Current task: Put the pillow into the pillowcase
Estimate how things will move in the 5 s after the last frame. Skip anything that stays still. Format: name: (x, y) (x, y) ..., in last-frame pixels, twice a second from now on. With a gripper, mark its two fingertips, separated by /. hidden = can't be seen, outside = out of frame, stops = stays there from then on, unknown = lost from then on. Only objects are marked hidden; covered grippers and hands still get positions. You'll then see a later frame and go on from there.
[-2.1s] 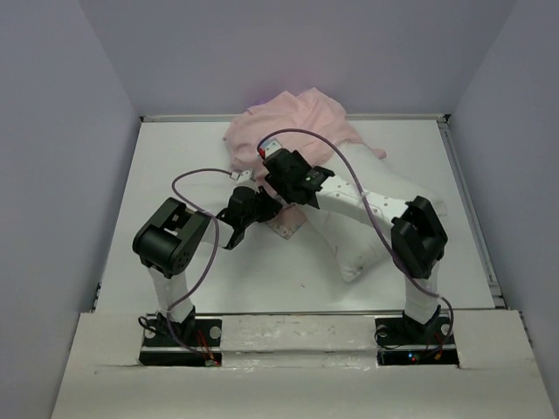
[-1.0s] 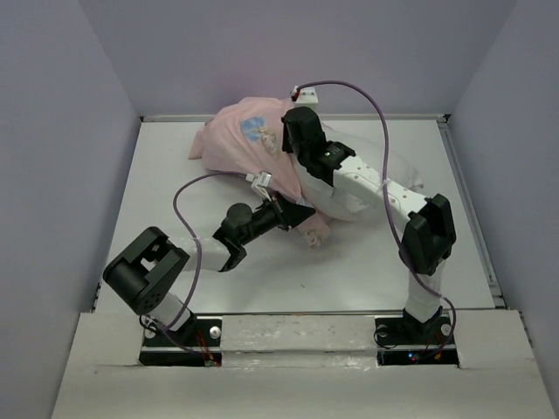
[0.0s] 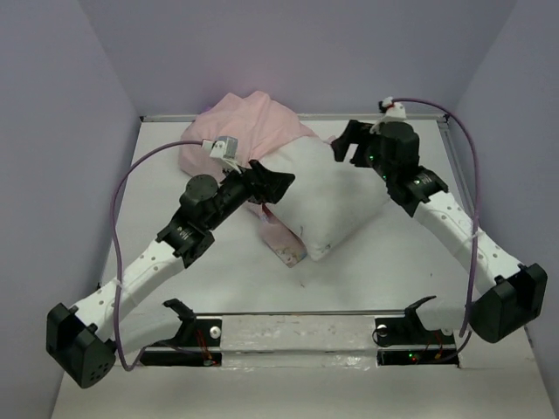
white pillow: (290, 180) (286, 182) (245, 199) (245, 199) (236, 199) (243, 199) (245, 196) (248, 194) (256, 188) (281, 183) (288, 197)
pink and purple pillowcase: (243, 155) (243, 155) (231, 153) (230, 152) (230, 151) (236, 150) (242, 148) (247, 147) (265, 146) (308, 157) (304, 157)
robot's left gripper: (272, 172)/(294, 176) (274, 170)/(303, 173) (259, 181)/(287, 184) (269, 184)/(288, 188) (252, 179)/(252, 179) (262, 182)/(262, 182) (262, 184)/(262, 184) (266, 179)/(266, 179) (268, 165)/(268, 165) (272, 154)/(272, 154) (287, 183)/(287, 183)
robot's right gripper: (331, 144)/(357, 146) (346, 189)/(346, 189) (289, 213)/(304, 208) (327, 174)/(335, 173) (308, 180)/(323, 175) (282, 194)/(294, 184) (291, 182)/(305, 168) (294, 192)/(294, 192) (300, 210)/(300, 210) (295, 223)/(295, 223) (310, 208)/(324, 201)

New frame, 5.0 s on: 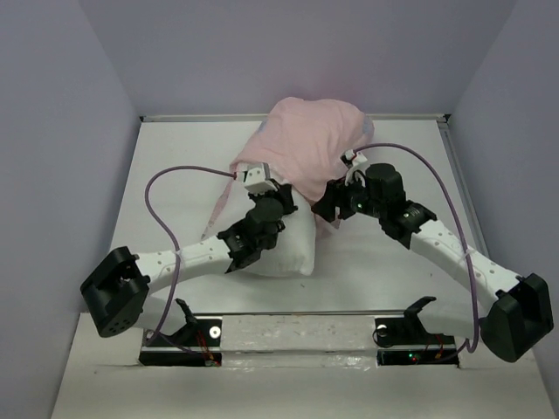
white pillow: (288, 197) (300, 216) (289, 204) (278, 191) (277, 190) (277, 190) (277, 190) (282, 201) (302, 217) (306, 217) (284, 209)
pink and purple pillowcase: (304, 157) (302, 169) (283, 161) (263, 153) (262, 153) (262, 153) (262, 153) (252, 163) (256, 177) (258, 178) (236, 186)
robot's left gripper: (287, 183)/(287, 183) (275, 184)/(307, 183) (230, 189)/(250, 184) (263, 185)/(280, 184) (240, 160)/(264, 164) (228, 159)/(252, 169) (236, 151)/(236, 151) (254, 166)/(254, 166) (282, 175)/(282, 175) (273, 184)/(273, 184) (308, 196)/(308, 196)
robot's right gripper: (310, 208)/(324, 201) (326, 178)/(348, 176) (294, 154)/(305, 154) (296, 142)/(316, 134) (293, 208)/(308, 196) (284, 223)/(296, 209) (276, 226)/(291, 210) (310, 182)/(331, 174) (270, 222)/(291, 204) (280, 209)/(280, 209) (267, 182)/(267, 182)

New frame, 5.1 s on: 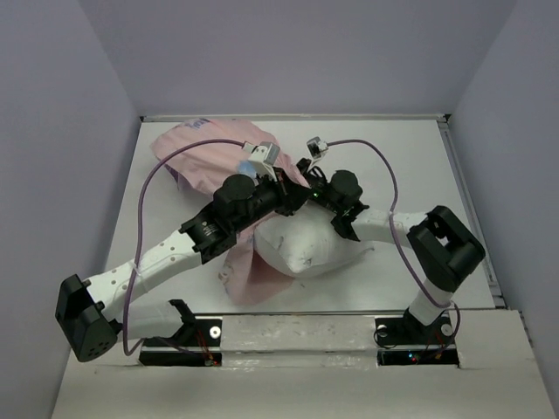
white pillow: (279, 208) (299, 175) (306, 202) (313, 229) (313, 229) (313, 229) (310, 231) (299, 234) (290, 218) (294, 205) (302, 194)
pink and purple pillowcase: (231, 188) (284, 122) (268, 162) (252, 203) (252, 203) (252, 203) (251, 207) (239, 213) (232, 197) (251, 176) (275, 159)
robot's left gripper: (315, 192)/(315, 192) (301, 195)/(301, 195) (294, 204)/(294, 204) (275, 192)/(300, 196) (308, 171)/(336, 181) (320, 186)/(326, 190) (323, 162)/(323, 162) (330, 157)/(330, 157) (340, 171)/(340, 171) (339, 183)/(360, 190) (246, 241)/(268, 237)
robot's right gripper: (262, 176)/(262, 176) (289, 147)/(289, 147) (274, 186)/(274, 186) (300, 210)/(317, 198) (345, 200)/(355, 197) (355, 204)/(367, 202) (331, 199)/(356, 192) (314, 209)/(314, 209) (312, 172)/(312, 172) (335, 165)/(336, 166) (340, 175)/(357, 178)

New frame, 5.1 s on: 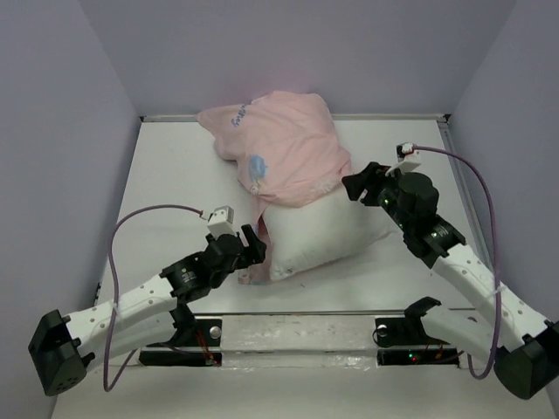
white pillow: (304, 192) (299, 190) (294, 188) (290, 187) (293, 157) (296, 116) (298, 98) (299, 70) (292, 109) (296, 117) (298, 101)
pink and purple pillowcase: (279, 155) (280, 155) (281, 154) (281, 154) (290, 164) (299, 196) (298, 177) (298, 111) (290, 145) (294, 149) (293, 130)
robot's left gripper: (242, 248)/(264, 244) (255, 228)/(255, 228) (235, 199)/(235, 199) (233, 199)/(233, 199) (232, 178)/(232, 178) (169, 96)/(169, 96) (213, 94)/(213, 94) (195, 72)/(195, 72) (181, 68)/(181, 68) (185, 12)/(185, 12) outside
robot's right gripper: (344, 176)/(360, 178) (377, 182)/(391, 186) (358, 206)/(374, 210) (339, 217)/(350, 220) (346, 182)/(346, 182) (401, 71)/(401, 71) (381, 87)/(381, 87) (401, 63)/(401, 63) (443, 63)/(443, 63) (408, 20)/(408, 20) (419, 24)/(419, 24)

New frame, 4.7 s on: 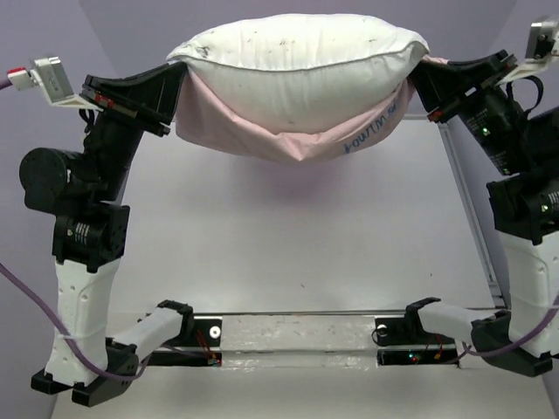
white pillow: (297, 87) (302, 106) (319, 113) (315, 118) (318, 122) (320, 117) (311, 115) (281, 106) (270, 80) (274, 125) (275, 163)
pink and purple pillowcase: (295, 113) (295, 138) (319, 151) (315, 142) (317, 147) (319, 140) (310, 134) (278, 127) (265, 101) (260, 134) (254, 162)
robot's left gripper: (186, 55)/(186, 55) (213, 6)/(213, 6) (207, 72)/(207, 72) (204, 36)/(204, 36) (185, 17)/(185, 17) (215, 16)/(215, 16) (212, 54)/(212, 54) outside outside (284, 92)/(284, 92) (252, 220)/(259, 220)
robot's right gripper: (408, 52)/(408, 52) (405, 73)/(405, 73) (429, 42)/(429, 42) (433, 32)/(433, 32) (452, 28)/(452, 28) (435, 24)/(435, 24) (410, 39)/(410, 39) (363, 7)/(363, 7) outside (349, 163)/(349, 163) (358, 178)/(358, 178)

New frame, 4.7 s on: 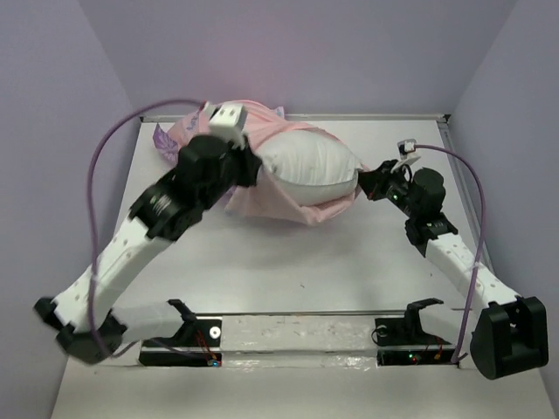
white pillow: (274, 157) (276, 166) (277, 176) (278, 183) (278, 183) (278, 183) (275, 185) (265, 193) (264, 192) (263, 192) (257, 189)
pink and purple pillowcase: (255, 159) (253, 164) (250, 170) (248, 175) (248, 175) (248, 175) (246, 179) (237, 196) (234, 194) (233, 193) (230, 192)
robot's left gripper: (260, 159)/(261, 159) (257, 234)/(271, 235) (319, 202)/(340, 212) (272, 188)/(289, 193) (283, 189)/(292, 193) (288, 186)/(292, 187) (303, 187)/(303, 187) (314, 215)/(319, 218) (323, 185)/(345, 195) (324, 201)/(346, 218) (318, 206)/(318, 206)
robot's right gripper: (354, 173)/(354, 173) (363, 176)/(363, 176) (375, 164)/(385, 166) (358, 171)/(362, 172) (349, 189)/(352, 189) (346, 190)/(349, 190) (337, 195)/(343, 196) (333, 182)/(339, 182) (346, 173)/(348, 173) (377, 191)/(377, 191) (367, 202)/(368, 203)

